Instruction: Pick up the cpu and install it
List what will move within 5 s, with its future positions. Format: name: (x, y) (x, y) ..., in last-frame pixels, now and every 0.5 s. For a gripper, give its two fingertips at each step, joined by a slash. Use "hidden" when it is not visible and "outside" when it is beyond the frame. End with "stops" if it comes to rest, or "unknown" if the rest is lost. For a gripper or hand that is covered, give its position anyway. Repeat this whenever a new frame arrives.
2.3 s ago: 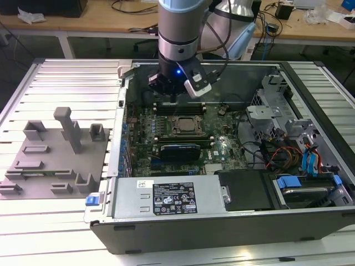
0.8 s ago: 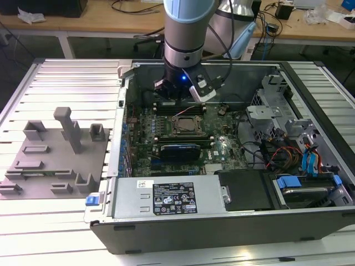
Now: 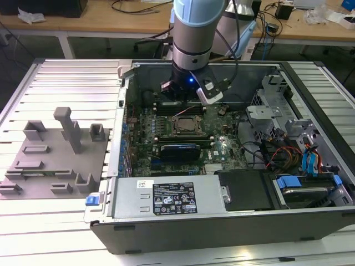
gripper: (183, 107)/(183, 107) (185, 108)/(185, 108) (185, 109)/(185, 109) (185, 108)/(185, 108) (185, 109)/(185, 109) (186, 110)/(186, 110) (186, 110)/(186, 110) (187, 111)/(187, 111) stops

